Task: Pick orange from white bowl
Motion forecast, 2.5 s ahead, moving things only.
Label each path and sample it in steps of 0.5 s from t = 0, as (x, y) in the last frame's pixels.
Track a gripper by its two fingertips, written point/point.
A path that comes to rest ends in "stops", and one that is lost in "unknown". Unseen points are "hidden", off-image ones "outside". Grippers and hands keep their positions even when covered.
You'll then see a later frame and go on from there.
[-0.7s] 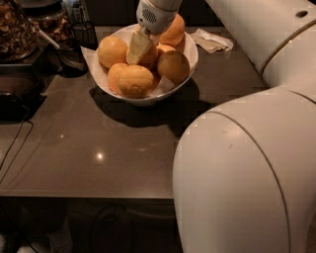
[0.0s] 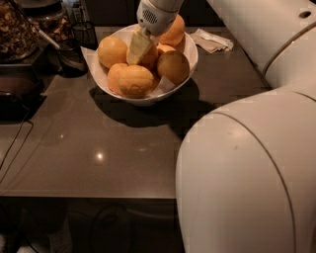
orange: (142, 56) (140, 51) (134, 42) (127, 29) (123, 17) (120, 9)
robot gripper: (131, 63)/(147, 56) (128, 61)/(145, 52) (122, 50)/(139, 42) (115, 36)/(133, 30) (111, 20)/(129, 19) (109, 9)/(126, 11)

